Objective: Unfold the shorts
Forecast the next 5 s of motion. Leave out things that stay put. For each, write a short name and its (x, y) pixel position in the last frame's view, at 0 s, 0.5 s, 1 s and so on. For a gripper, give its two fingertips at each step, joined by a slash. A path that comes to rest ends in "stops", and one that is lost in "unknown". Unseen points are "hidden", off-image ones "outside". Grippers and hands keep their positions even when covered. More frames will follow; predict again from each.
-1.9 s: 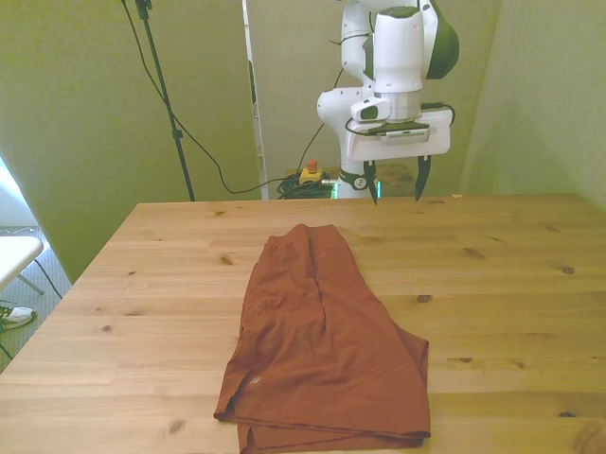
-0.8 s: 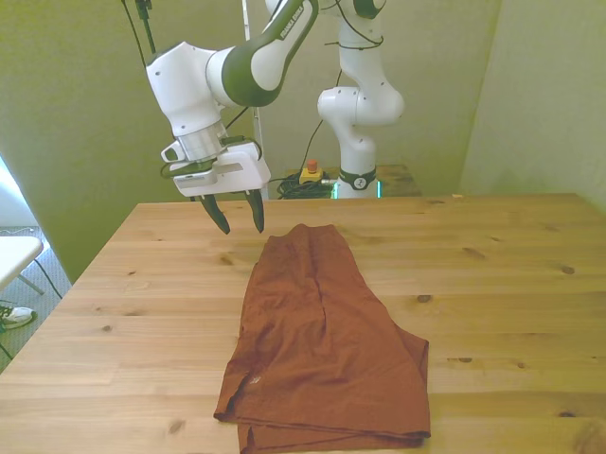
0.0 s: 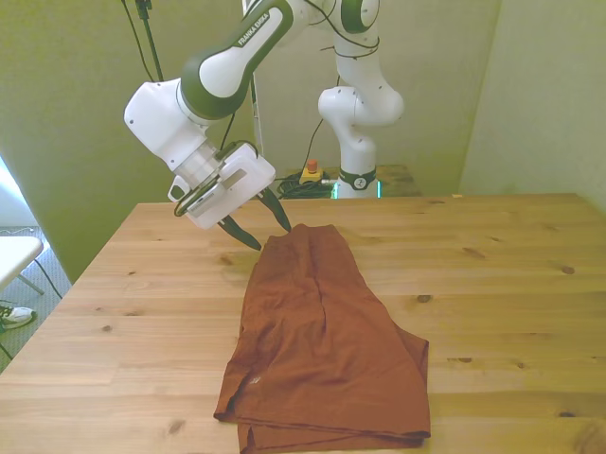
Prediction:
rust-orange shorts: (321, 350) (321, 350) (322, 348) (322, 348) (322, 348) (326, 346) (332, 342) (338, 339) stops
gripper: (259, 245)/(287, 228) (269, 253)/(296, 237) (280, 248)/(307, 228) (277, 236)/(292, 224) (282, 232)/(288, 228) (293, 223)/(293, 223) (357, 211)/(357, 211) (395, 200)/(395, 200) (399, 206)/(403, 201) (358, 245)/(388, 231) (287, 303)/(341, 308)

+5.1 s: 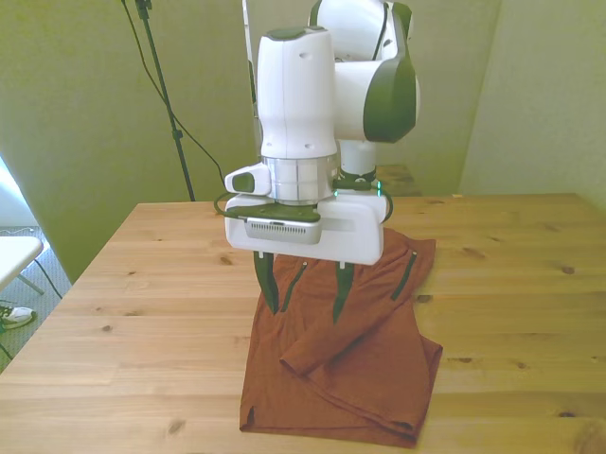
rust-orange shorts: (343, 338) (343, 338) (343, 338) (343, 338) (343, 338) (343, 338) (344, 337) (349, 337) (368, 338) (382, 341) (385, 344)
gripper: (278, 307)/(331, 317) (270, 330)/(315, 356) (278, 344)/(323, 370) (288, 352)/(321, 371) (294, 355)/(310, 363) (299, 354)/(300, 355) (343, 351)/(343, 351) (463, 338)/(463, 338) (522, 335)/(522, 335) (558, 350)/(558, 350) (558, 351)/(570, 348)

